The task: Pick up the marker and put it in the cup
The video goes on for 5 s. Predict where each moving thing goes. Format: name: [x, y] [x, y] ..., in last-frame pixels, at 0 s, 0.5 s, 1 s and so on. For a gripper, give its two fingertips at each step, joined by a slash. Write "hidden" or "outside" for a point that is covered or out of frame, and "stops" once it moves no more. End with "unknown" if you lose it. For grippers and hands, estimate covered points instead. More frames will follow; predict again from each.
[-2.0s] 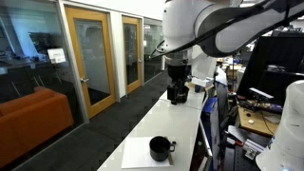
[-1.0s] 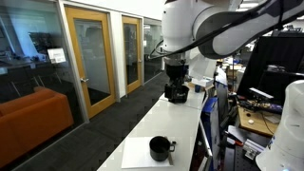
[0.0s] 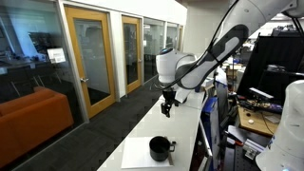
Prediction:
gripper: [176, 106]/[168, 116] [182, 111]/[174, 120] [182, 112]/[176, 122] [181, 112]/[177, 121] [183, 115]/[179, 125] [187, 119]/[185, 129] [182, 123]/[181, 132] [182, 134]/[182, 144] [177, 133]/[176, 143] stops

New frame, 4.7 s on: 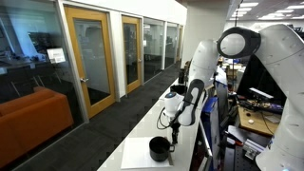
marker with black cap: [170, 140] [169, 142] [169, 143] [170, 145] [167, 141] [164, 136] [161, 132] [157, 129] [159, 130] [166, 133] [169, 132]
gripper: [177, 132]/[176, 142] [177, 135]/[177, 145] [173, 137]/[175, 147] [174, 140]/[176, 148] [173, 143]/[174, 146] [172, 142]/[172, 144] [166, 132]/[166, 134] [162, 129]/[163, 131] [164, 131]/[165, 133] [173, 130]/[175, 132] [174, 126]/[176, 128]

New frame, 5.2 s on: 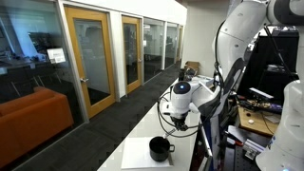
marker with black cap: [170, 133] [172, 137] [164, 132] [164, 134] [164, 136] [164, 139] [164, 141] [164, 142] [164, 142] [164, 143] [162, 145]
gripper: [176, 127]/[178, 129] [178, 132]/[180, 134] [170, 126]/[172, 128] [170, 125]/[172, 127] [169, 126]/[171, 128] [168, 129]/[171, 131] [169, 131]/[172, 132] [169, 133]/[171, 134] [167, 132]/[169, 133] [166, 132]/[168, 133] [164, 131]/[168, 133]

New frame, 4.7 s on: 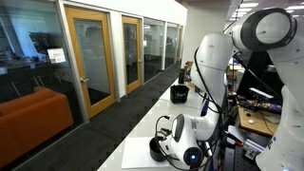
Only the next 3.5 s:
marker with black cap: [163, 143] [161, 147] [160, 150] stops
gripper: [165, 132]/[168, 133] [163, 130]/[170, 133] [160, 130]/[171, 138] [160, 128]/[171, 139] [159, 124]/[166, 136] [160, 121]/[161, 133] [159, 120]/[157, 131] [159, 121]/[155, 131]

